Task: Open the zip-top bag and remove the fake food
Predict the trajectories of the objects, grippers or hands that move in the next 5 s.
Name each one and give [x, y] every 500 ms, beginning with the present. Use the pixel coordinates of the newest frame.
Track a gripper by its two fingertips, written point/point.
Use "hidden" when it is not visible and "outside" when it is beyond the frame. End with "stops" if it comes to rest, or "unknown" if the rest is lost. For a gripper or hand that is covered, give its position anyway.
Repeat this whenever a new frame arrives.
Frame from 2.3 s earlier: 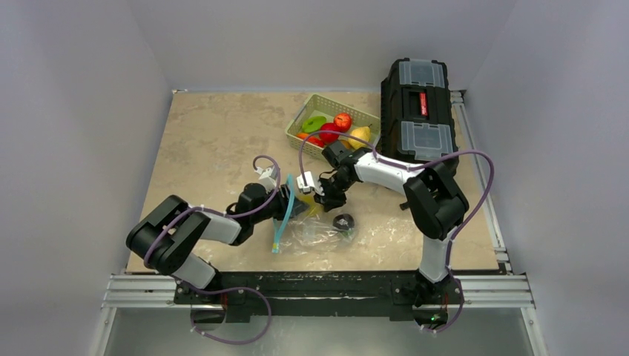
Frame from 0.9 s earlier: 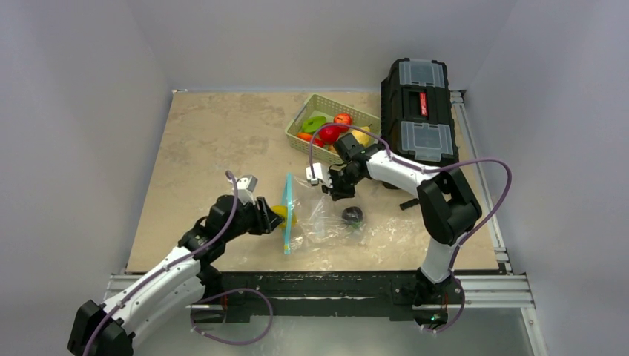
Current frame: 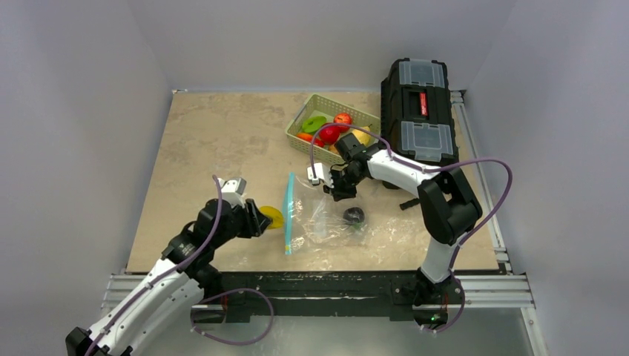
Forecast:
yellow fake starfruit: [270, 217] [260, 212] [253, 210] [247, 201] [251, 192] [263, 178] [274, 167] [284, 157] [297, 133] [308, 113] [310, 127]
robot's left gripper: [262, 219]/[270, 220] [252, 215]/[260, 216] [245, 212]/[254, 213] [238, 204]/[248, 205] [242, 196]/[252, 197] [254, 180]/[264, 181] [264, 170]/[273, 170] [275, 159]/[283, 159] [289, 136]/[297, 135] [301, 114]/[308, 111] [300, 127]/[317, 117]

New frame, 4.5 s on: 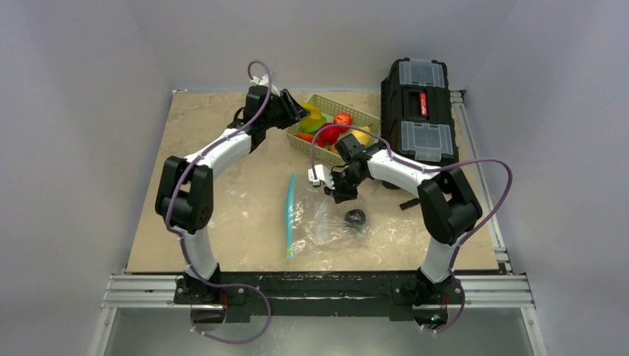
yellow fake starfruit: [309, 112] [310, 127] stops
robot's left gripper: [302, 115]/[309, 112] [299, 127]/[317, 117] [267, 113]/[290, 111] [251, 170]/[273, 172] [245, 196]/[267, 195] [247, 205]/[270, 206] [247, 211]/[270, 211] [247, 211]/[269, 211] [248, 213]/[268, 213] [252, 216]/[268, 216] [257, 217]/[269, 217]
robot's right gripper: [336, 202]/[336, 202] [336, 202]/[336, 202] [336, 203]/[336, 201] [336, 197]/[335, 187] [352, 201]/[349, 186] [362, 203]/[360, 187] [364, 208]/[362, 193] [365, 211]/[363, 195] [367, 213]/[364, 197] stops

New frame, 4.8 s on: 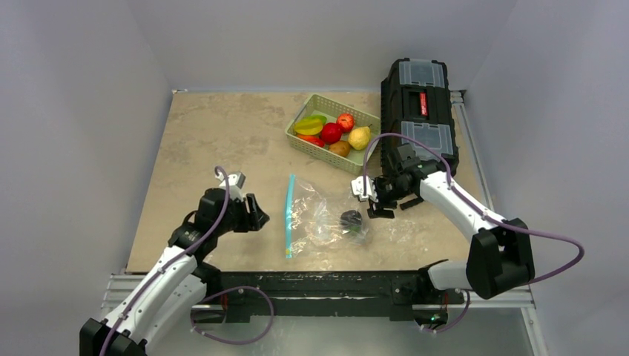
dark purple round fake fruit: [352, 220] [351, 222] [350, 224] [350, 226] [344, 222] [332, 219] [326, 216] [327, 220] [322, 222] stops
robot's left gripper: [256, 217]/[268, 217] [261, 218]/[271, 218] [271, 219]/[278, 220] [285, 217]/[288, 217] [295, 215]/[297, 216] [298, 220]/[301, 221] [299, 220]/[308, 223] [302, 220]/[313, 224] [311, 224]/[321, 229] [314, 222]/[325, 225] [316, 223]/[324, 224]
robot's right gripper: [370, 216]/[366, 199] [370, 215]/[366, 198] [366, 225]/[360, 207] [362, 226]/[357, 209] [358, 223]/[356, 216] [342, 211]/[342, 211] [336, 205]/[335, 195] [344, 222]/[340, 212] [339, 225]/[339, 224] [331, 226]/[331, 226] [331, 229]/[330, 225]

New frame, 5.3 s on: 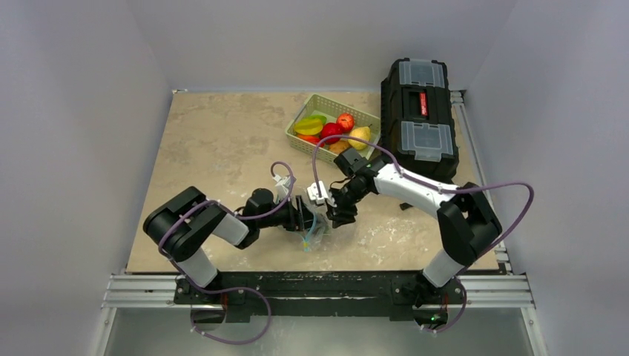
clear zip-top bag with blue seal: [314, 220] [315, 221] [317, 222] [317, 219] [318, 219] [318, 219] [318, 219] [317, 215] [319, 207] stops
dark purple round fake fruit: [316, 222] [316, 222] [314, 223] [313, 226] [312, 230] [312, 232] [310, 230] [298, 226] [285, 224] [273, 218] [276, 198]
robot's left gripper: [314, 222]/[323, 223] [313, 221]/[322, 223] [313, 222]/[322, 223] [313, 222]/[322, 223] [309, 223]/[320, 226] [306, 231]/[319, 235] [304, 230]/[315, 234] [292, 223]/[303, 229] [274, 227]/[287, 232] [265, 218]/[278, 224] [268, 198]/[282, 203]
robot's right gripper: [333, 227]/[329, 217] [332, 229]/[327, 214] [326, 225]/[325, 221] [321, 224]/[321, 224] [323, 220]/[323, 220] [323, 220]/[323, 220] [323, 220]/[323, 220] [328, 213]/[328, 213] [341, 204]/[341, 204] [342, 205]/[342, 205] [345, 212]/[343, 202]

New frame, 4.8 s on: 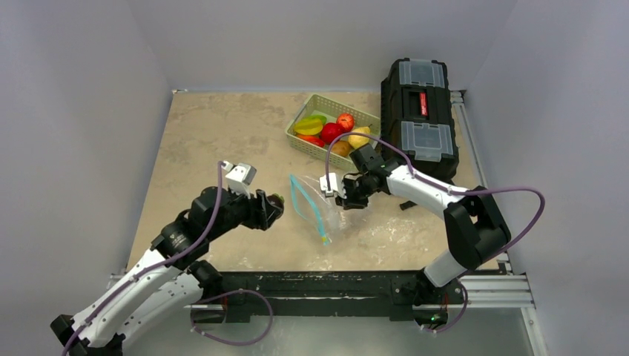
dark purple round fake fruit: [274, 204] [279, 188] [287, 179] [297, 163] [306, 146] [315, 130] [322, 124] [323, 135] stops
robot's left gripper: [266, 204]/[281, 209] [271, 189]/[285, 193] [279, 180]/[293, 184] [290, 162]/[303, 165] [300, 145]/[313, 147] [314, 126]/[326, 126] [316, 123]/[329, 120] [310, 127]/[332, 122] [280, 122]/[305, 121] [261, 163]/[284, 166] [245, 186]/[270, 195]
robot's right gripper: [344, 208]/[343, 205] [346, 212]/[344, 191] [350, 206]/[348, 182] [352, 204]/[350, 180] [352, 204]/[350, 180] [353, 204]/[351, 179] [353, 203]/[352, 179] [355, 204]/[354, 179] [357, 204]/[356, 179] [358, 211]/[353, 181] [362, 215]/[357, 185]

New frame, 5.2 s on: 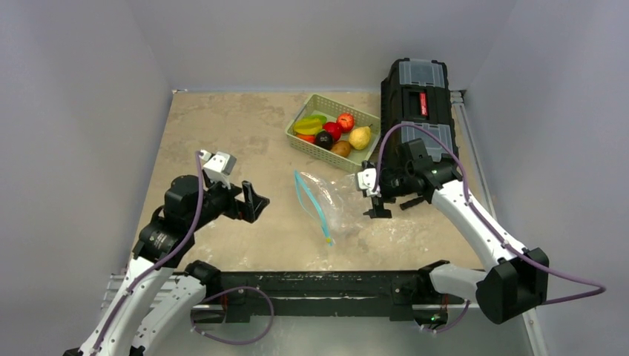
robot's right gripper: [363, 213]/[358, 183] [361, 214]/[359, 184] [360, 216]/[358, 187] [358, 223]/[354, 194] [355, 224]/[349, 196] [353, 226]/[347, 198] stops

